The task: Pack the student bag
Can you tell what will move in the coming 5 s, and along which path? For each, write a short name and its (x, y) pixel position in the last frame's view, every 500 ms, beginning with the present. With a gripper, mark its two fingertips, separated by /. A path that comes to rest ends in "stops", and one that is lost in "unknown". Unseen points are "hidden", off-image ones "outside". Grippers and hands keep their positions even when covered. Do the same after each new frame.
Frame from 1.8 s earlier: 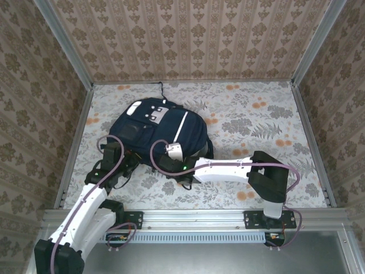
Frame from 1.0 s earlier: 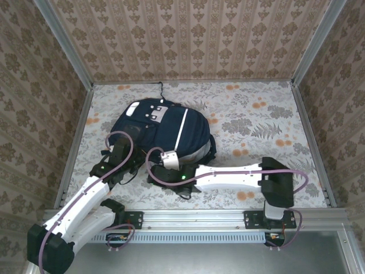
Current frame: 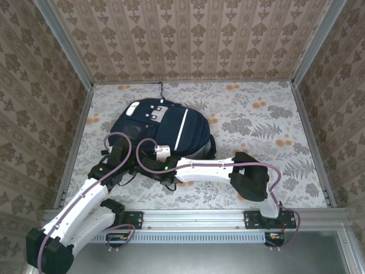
navy blue backpack: (162, 131) (161, 131) (161, 131) (161, 131) (161, 130) (160, 131) (158, 133) (156, 135) (155, 137) stops
robot's left gripper: (132, 128)/(132, 128) (131, 128)/(131, 128) (128, 126)/(128, 126) (128, 124)/(128, 124) (128, 124)/(128, 124) (127, 124)/(127, 124) (120, 127)/(120, 127) (108, 134)/(108, 134) (93, 133)/(99, 129) (124, 148)/(133, 143) (160, 150)/(170, 144)
robot's right gripper: (157, 168)/(164, 167) (168, 167)/(169, 167) (161, 168)/(166, 167) (154, 163)/(161, 162) (158, 161)/(160, 160) (165, 162)/(166, 162) (188, 167)/(188, 167) (204, 160)/(204, 160) (196, 162)/(196, 162) (187, 167)/(187, 167) (191, 167)/(198, 165)

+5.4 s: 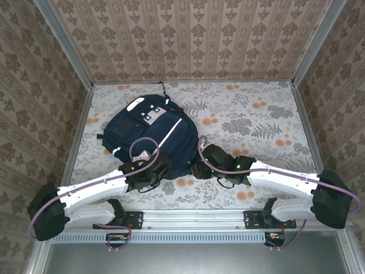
robot's left gripper: (165, 143)/(166, 142) (151, 138)/(152, 137) (166, 143)/(174, 137) (171, 141)/(171, 141) (156, 136)/(156, 136) (166, 144)/(170, 138) (173, 145)/(176, 139) (164, 142)/(164, 142) (162, 142)/(162, 142) (161, 143)/(161, 143) (158, 141)/(158, 141)
robot's right gripper: (194, 169)/(202, 166) (188, 165)/(194, 163) (191, 159)/(198, 157) (192, 160)/(199, 158) (185, 163)/(191, 161) (185, 162)/(192, 159) (187, 162)/(194, 159) (185, 164)/(192, 162) (176, 170)/(181, 166) (171, 170)/(176, 166) (177, 164)/(177, 164)

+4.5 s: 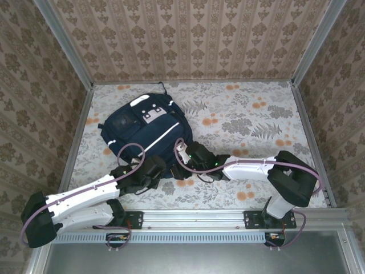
navy blue backpack: (149, 136) (148, 136) (150, 138) (153, 141) (149, 143) (148, 143) (148, 141) (149, 141) (148, 140) (148, 140) (144, 143)
robot's left gripper: (161, 143)/(161, 143) (158, 141)/(158, 141) (141, 142)/(141, 142) (115, 146)/(115, 146) (110, 142)/(116, 135) (118, 156)/(123, 148) (128, 149)/(131, 144) (121, 149)/(121, 149) (129, 148)/(134, 140) (141, 142)/(141, 142) (122, 147)/(122, 147)
robot's right gripper: (171, 170)/(176, 166) (178, 164)/(178, 164) (185, 158)/(185, 158) (194, 163)/(194, 163) (160, 178)/(160, 178) (145, 178)/(145, 178) (146, 177)/(146, 177) (153, 175)/(153, 175) (158, 173)/(158, 173) (156, 174)/(156, 174) (169, 163)/(169, 163)

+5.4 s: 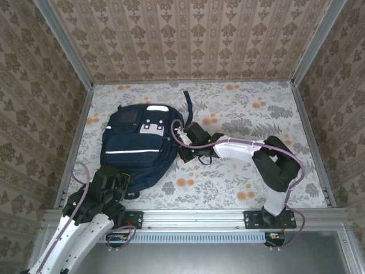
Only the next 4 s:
navy blue backpack: (140, 147) (145, 145) (162, 135) (173, 133) stops
robot's left gripper: (116, 150)/(116, 150) (119, 147)/(119, 147) (139, 132)/(139, 132) (168, 127)/(171, 125) (130, 113)/(149, 105) (74, 116)/(97, 108) (81, 125)/(101, 122) (89, 117)/(110, 116) (88, 115)/(110, 114)
robot's right gripper: (181, 153)/(181, 153) (184, 145)/(184, 145) (204, 135)/(204, 135) (214, 127)/(221, 127) (225, 119)/(240, 120) (241, 124)/(263, 125) (251, 131)/(272, 133) (249, 127)/(269, 129) (247, 126)/(268, 127)

